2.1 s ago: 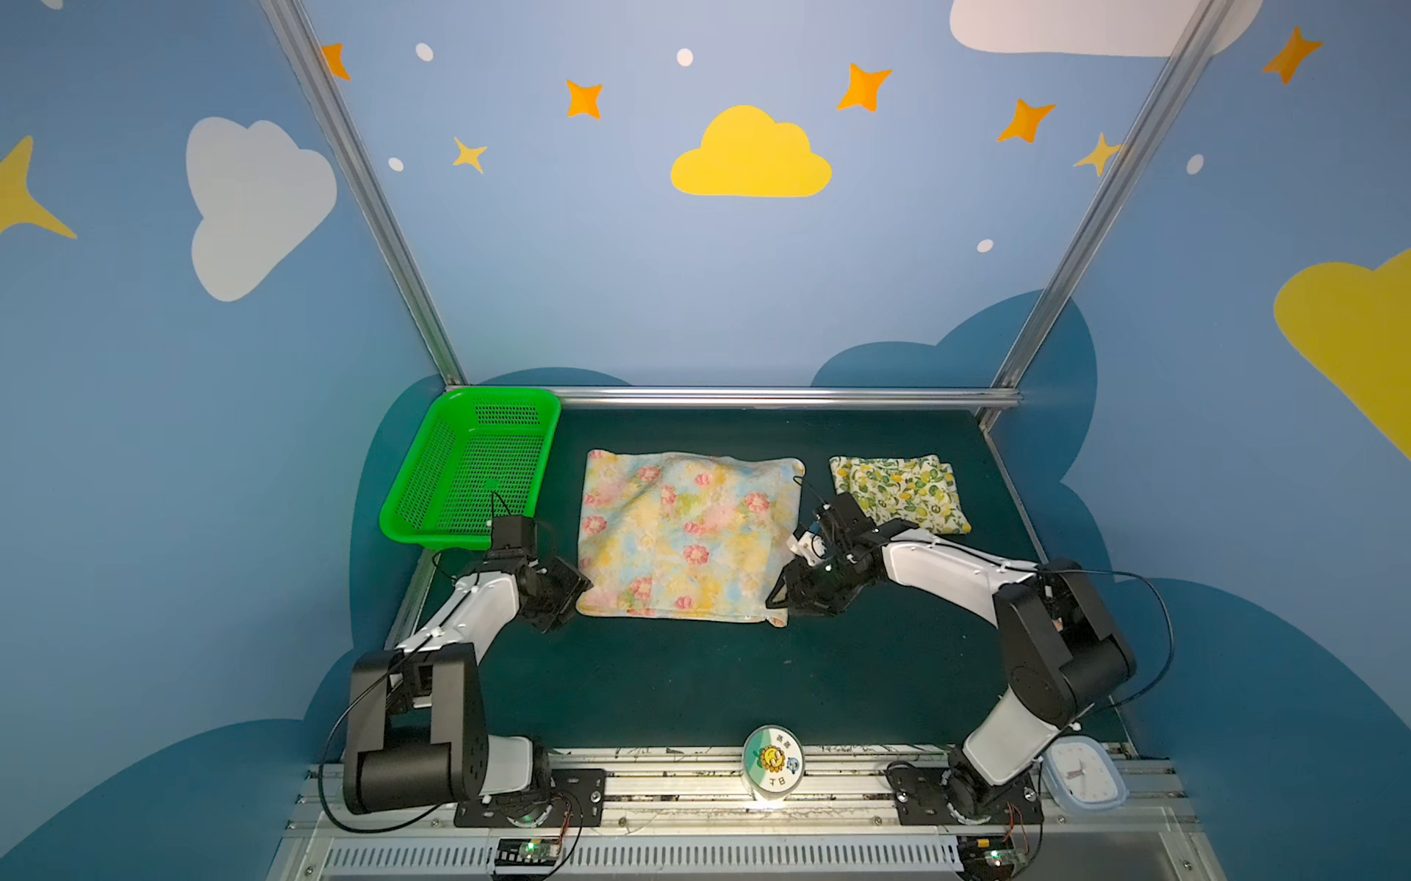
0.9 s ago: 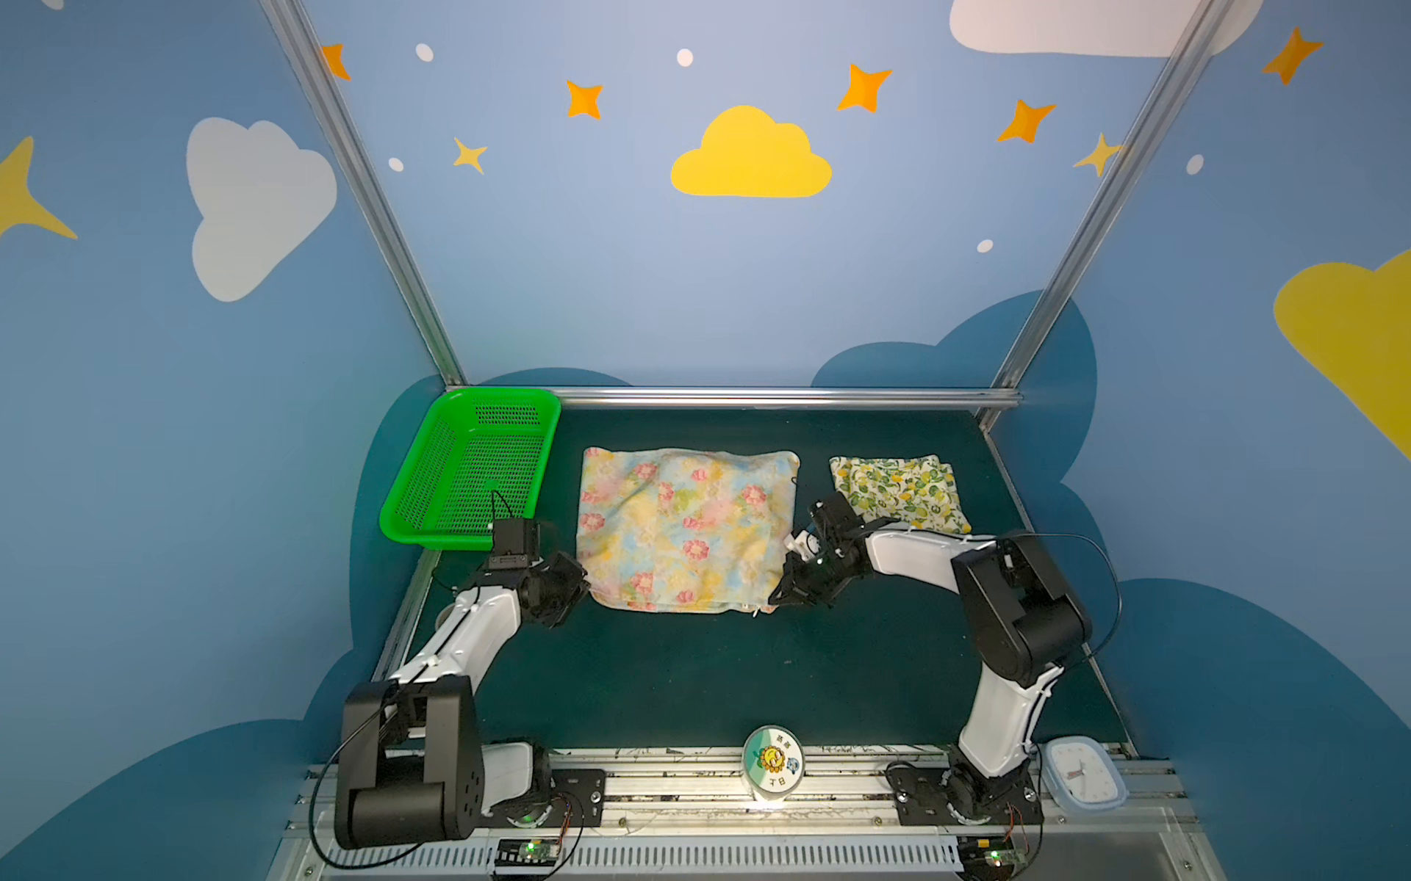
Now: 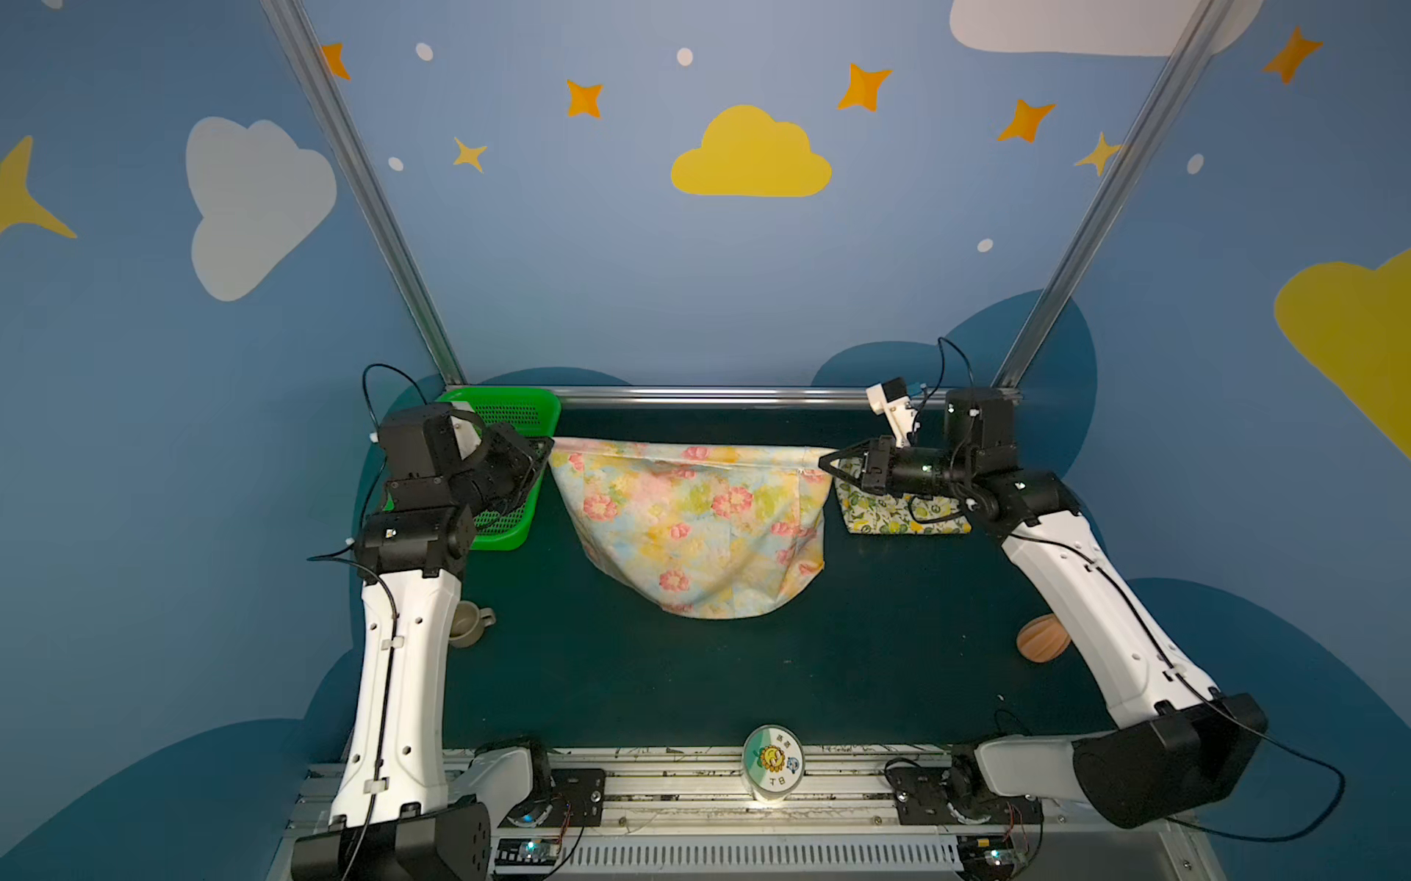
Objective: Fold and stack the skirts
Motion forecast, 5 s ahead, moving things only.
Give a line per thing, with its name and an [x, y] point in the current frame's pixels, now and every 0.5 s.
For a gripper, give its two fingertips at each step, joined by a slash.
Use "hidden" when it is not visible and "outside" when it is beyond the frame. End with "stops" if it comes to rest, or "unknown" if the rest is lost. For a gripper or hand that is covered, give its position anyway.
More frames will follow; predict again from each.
pastel floral skirt: [694, 522] [686, 488] [689, 496] [691, 535] [690, 563] stops
robot's left gripper: [547, 442]/[547, 442] [559, 409]/[559, 409] [550, 435]/[550, 435] [568, 446]/[568, 446] [574, 468]/[588, 447] [724, 472]/[741, 461] [773, 522]/[788, 514] stops
robot's right gripper: [824, 459]/[824, 459] [811, 419]/[811, 419] [820, 448]/[820, 448] [804, 465]/[804, 465] [774, 466]/[786, 476] [794, 553]/[794, 554] [803, 610]/[803, 610] [808, 612]/[808, 612] [809, 591]/[809, 591] [828, 620]/[828, 620] [824, 617]/[847, 623]

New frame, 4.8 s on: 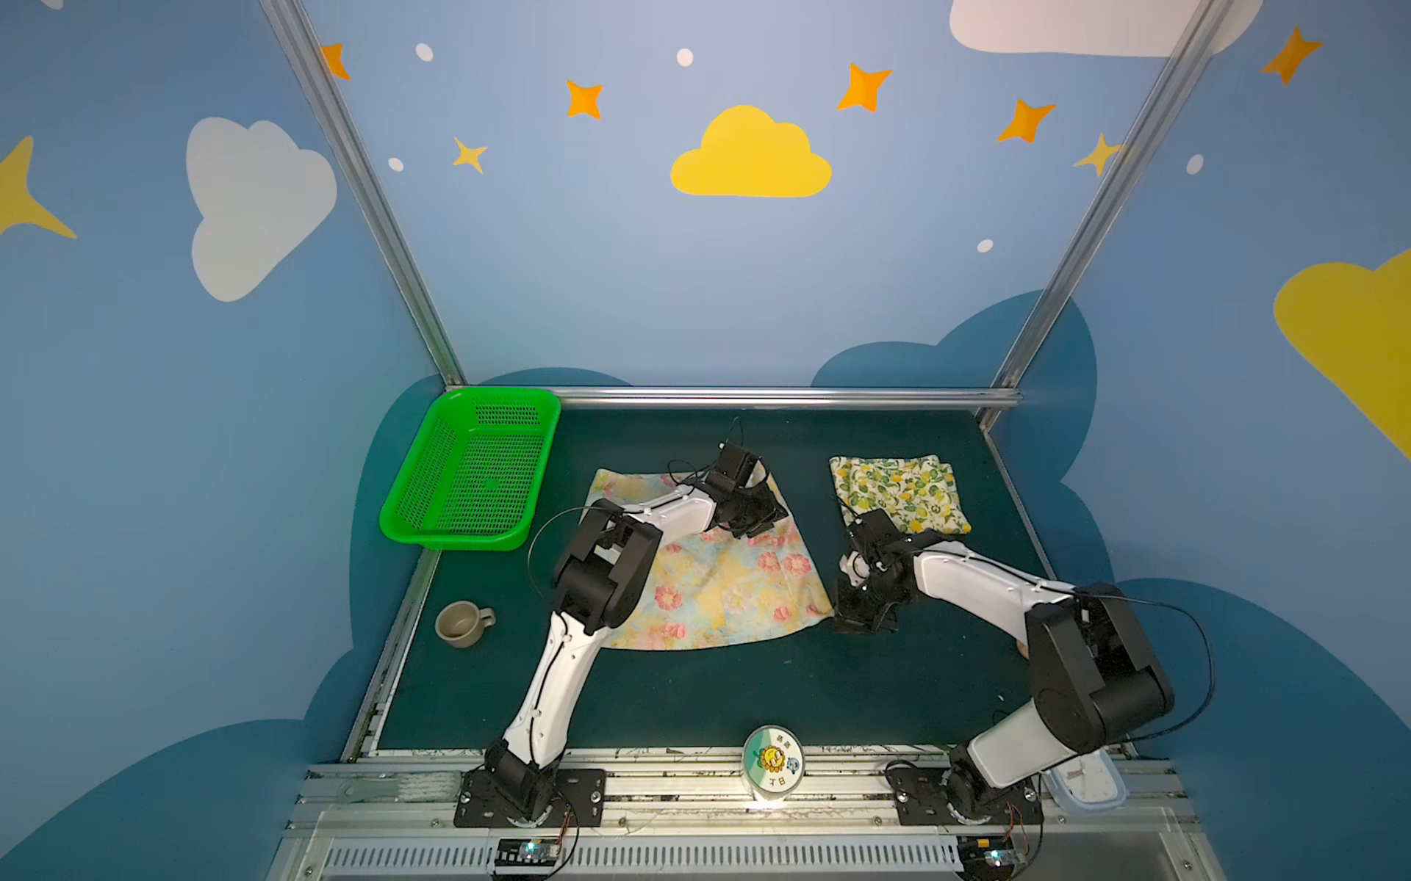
robot's left gripper: [775, 521]/[788, 514] [776, 521]/[789, 513] [775, 520]/[787, 513] [775, 520]/[786, 513] [784, 532]/[798, 525] [809, 555]/[823, 549] [812, 552]/[823, 547] [807, 540]/[817, 535] [807, 536]/[816, 531] [807, 531]/[816, 526] [805, 523]/[813, 519]
robot's right gripper: [832, 627]/[838, 629] [820, 602]/[841, 610] [826, 605]/[826, 605] [821, 621]/[821, 621] [816, 636]/[816, 636] [817, 640]/[817, 640] [815, 647]/[817, 648] [810, 660]/[814, 661] [812, 666]/[825, 669] [813, 650]/[817, 652] [806, 663]/[807, 664]

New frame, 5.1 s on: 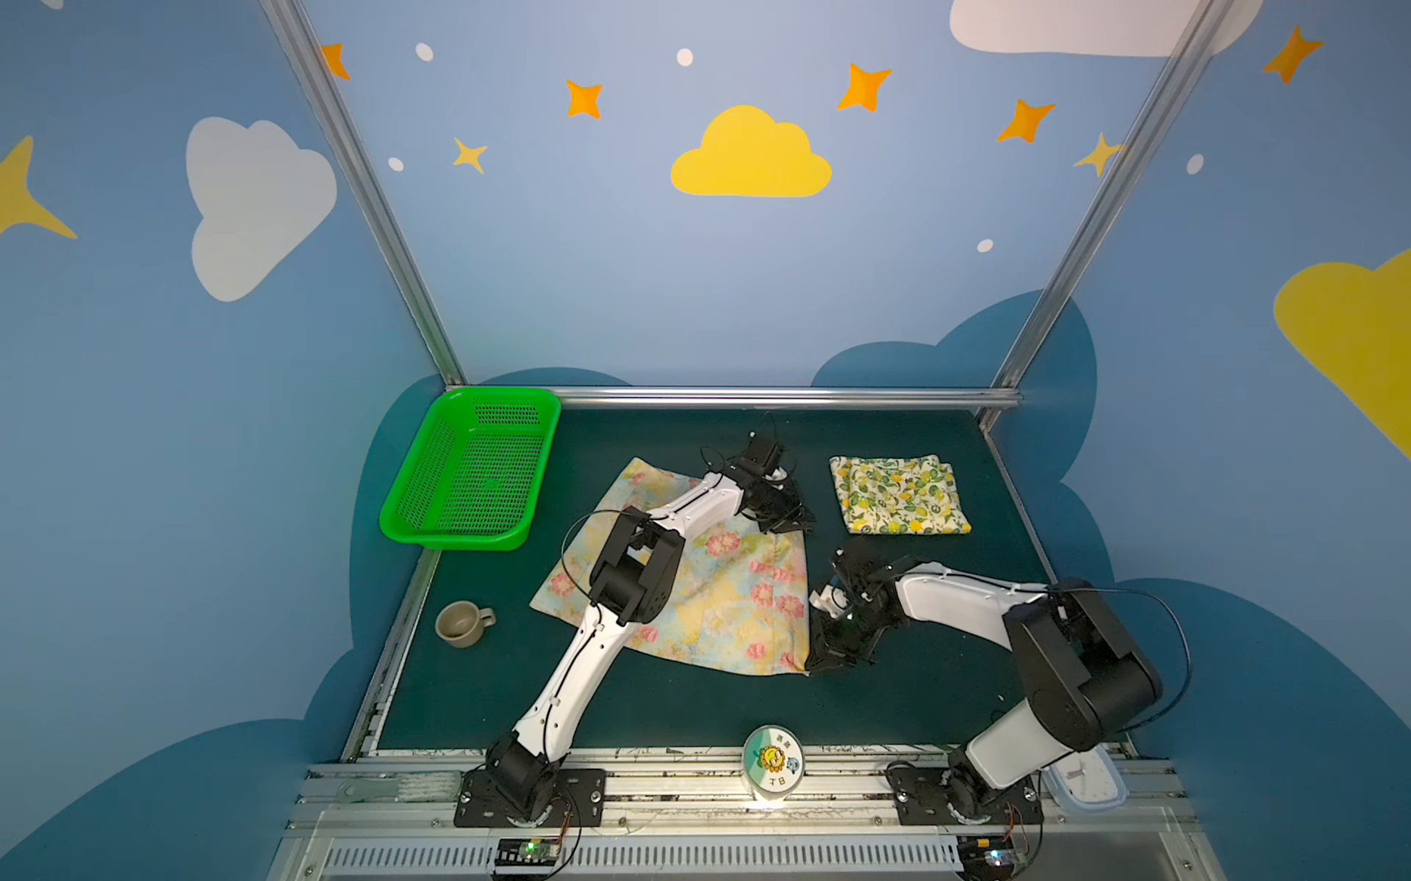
pastel floral skirt: [683, 575] [683, 580] [683, 581] [683, 581] [683, 581] [683, 581] [683, 581] [683, 581] [684, 581] [690, 574] [711, 536]
robot's left gripper: [805, 524]/[813, 519] [805, 524]/[813, 519] [805, 523]/[814, 518] [752, 467]/[767, 453] [645, 448]/[660, 433] [624, 474]/[641, 461] [623, 467]/[641, 455] [633, 465]/[649, 454] [637, 467]/[654, 456] [645, 465]/[645, 465] [635, 399]/[635, 399]
robot's right gripper: [806, 668]/[807, 669] [803, 688]/[807, 689] [813, 671]/[824, 674] [825, 569]/[838, 576] [817, 519]/[832, 527] [801, 503]/[817, 512] [796, 501]/[812, 511] [787, 502]/[804, 511] [785, 501]/[801, 511] [793, 504]/[794, 504] [816, 423]/[816, 423]

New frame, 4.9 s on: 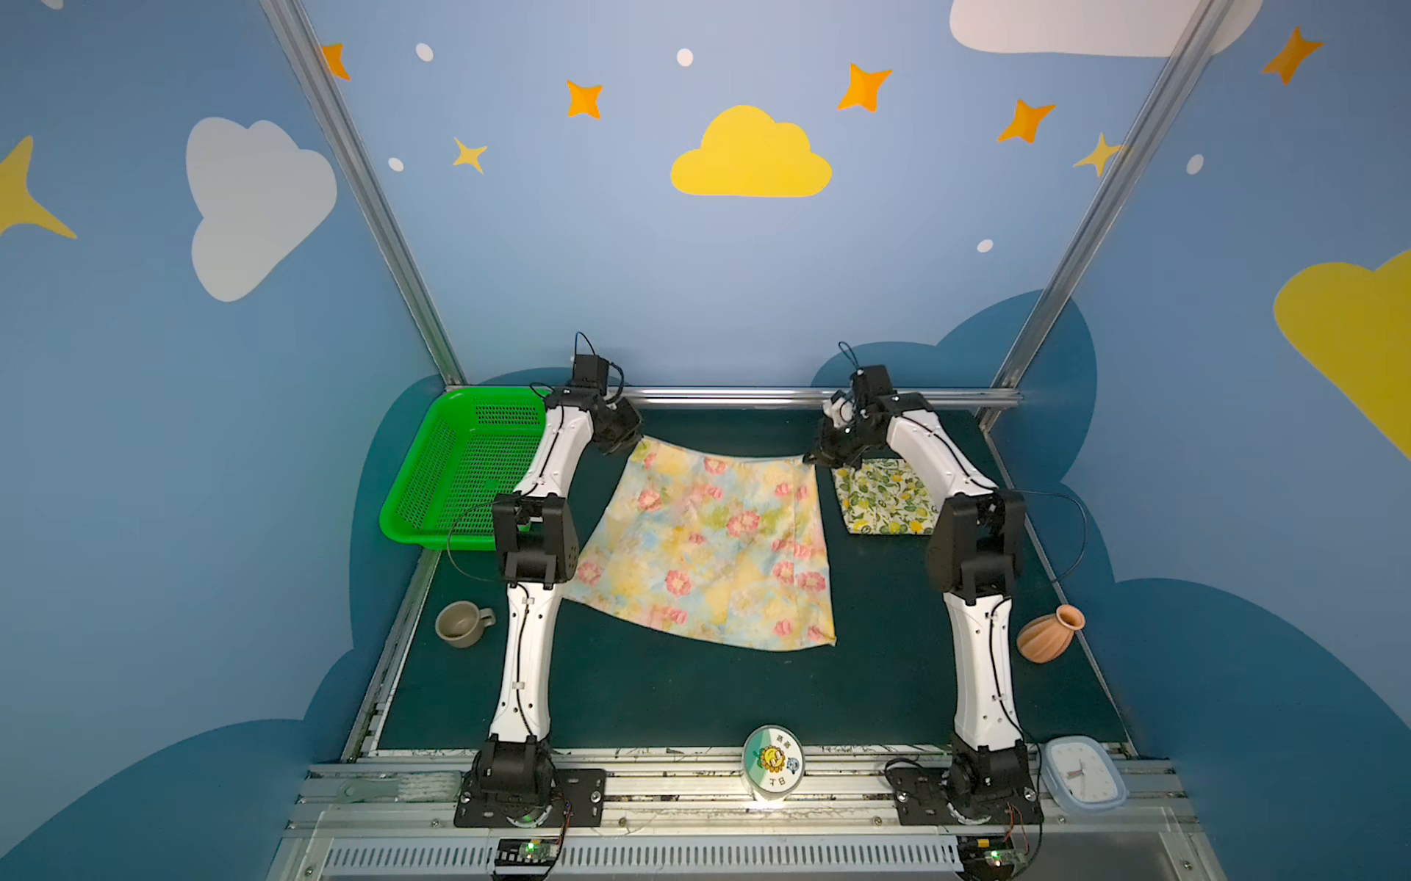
pastel floral skirt: [708, 546] [723, 497] [722, 530] [723, 553] [723, 553] [723, 553] [717, 556] stops
robot's left gripper: [641, 431]/[641, 431] [615, 361]/[615, 361] [616, 579]/[616, 579] [602, 606]/[626, 591] [636, 572]/[655, 559] [626, 591]/[646, 579] [622, 609]/[642, 597] [607, 644]/[629, 628] [624, 627]/[639, 617] [630, 650]/[645, 642] [656, 657]/[671, 650]
robot's right gripper: [806, 455]/[806, 455] [836, 393]/[836, 393] [807, 572]/[807, 572] [810, 583]/[828, 587] [828, 525]/[844, 534] [810, 525]/[818, 530] [788, 542]/[796, 545] [769, 528]/[777, 531] [798, 543]/[803, 545] [805, 580]/[809, 582] [810, 541]/[814, 542]

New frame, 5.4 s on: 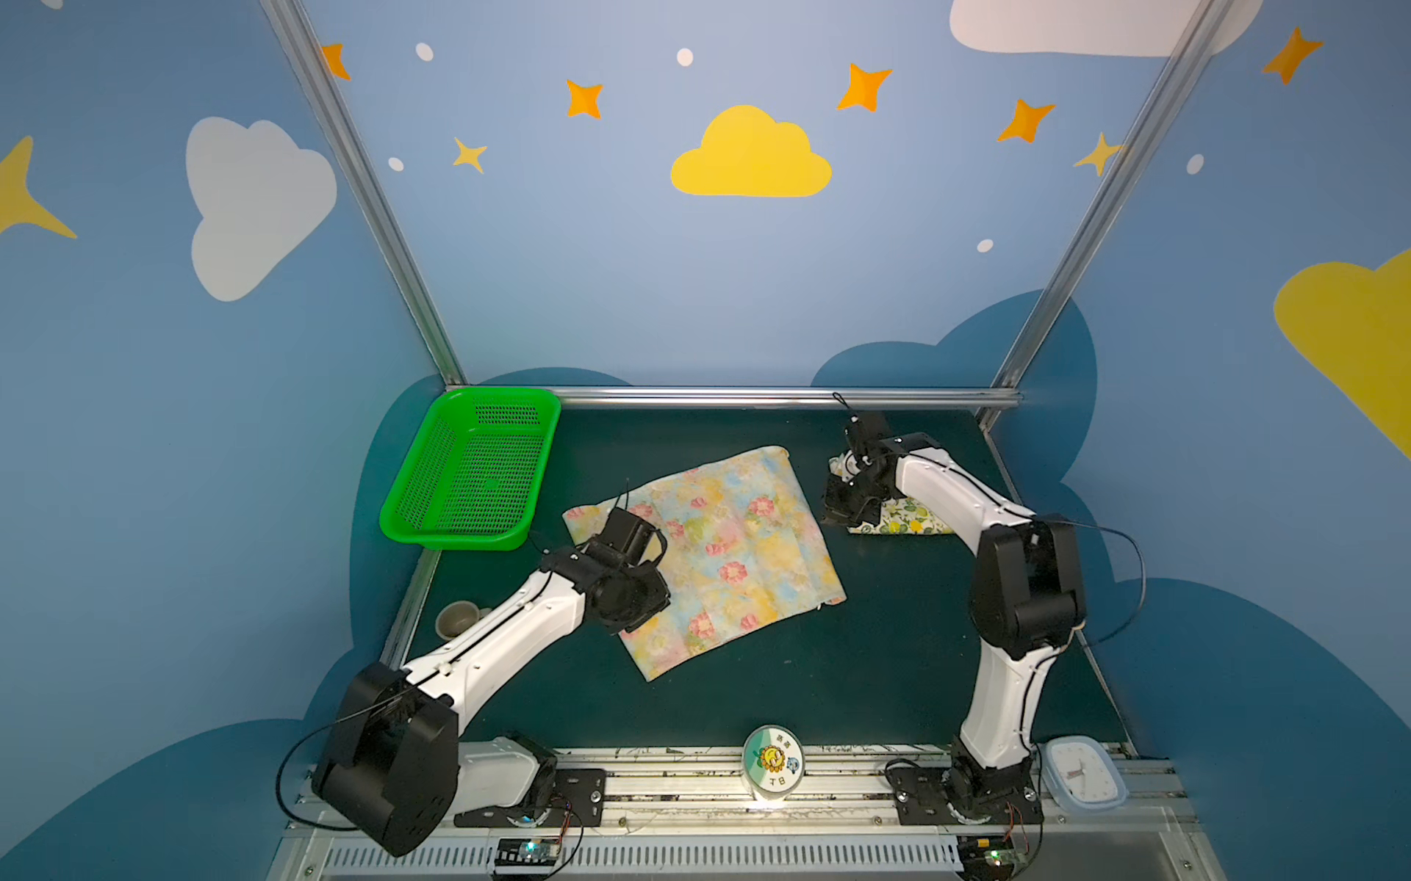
robot's left gripper: [652, 613]/[668, 604] [636, 644]/[652, 636] [662, 653]/[678, 646] [702, 654]/[720, 648] [591, 598]/[615, 574] [574, 581]/[590, 562] [568, 558]/[585, 543] [572, 561]/[589, 546] [572, 566]/[590, 551] [577, 595]/[597, 577] [578, 575]/[595, 561]
robot's right gripper: [820, 519]/[826, 521] [820, 565]/[825, 567] [819, 554]/[823, 556] [828, 526]/[834, 528] [779, 565]/[794, 564] [737, 612]/[750, 609] [723, 616]/[736, 615] stops

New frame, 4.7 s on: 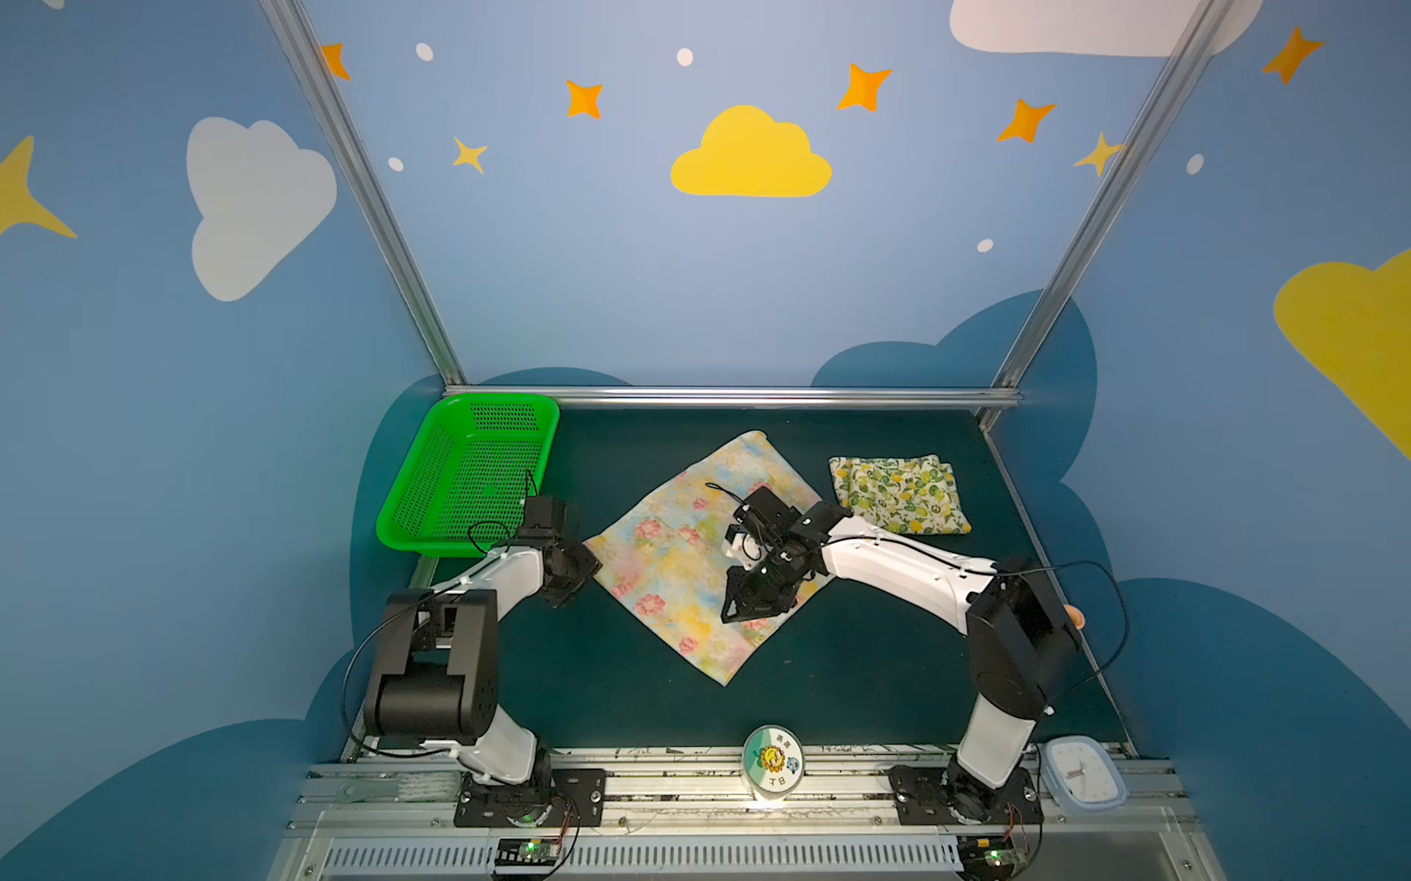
pastel floral skirt: [721, 555] [722, 555] [723, 555] [723, 555] [723, 555] [723, 555] [723, 552] [715, 553] [695, 559] [675, 568] [664, 575]
robot's left gripper: [578, 585]/[597, 568] [578, 569]/[594, 556] [583, 557]/[585, 555] [586, 548]/[586, 548] [586, 548]/[587, 548] [587, 546]/[587, 546] [588, 540]/[588, 540] [584, 503]/[584, 503] [559, 505]/[559, 505] [543, 519]/[543, 518] [526, 536]/[526, 535]
robot's right gripper: [722, 618]/[735, 617] [722, 622]/[735, 621] [722, 652]/[740, 646] [702, 687]/[719, 669] [705, 683]/[721, 665] [703, 680]/[715, 665] [710, 678]/[710, 677] [706, 657]/[706, 657] [701, 661]/[701, 661] [692, 685]/[692, 685] [673, 710]/[673, 710]

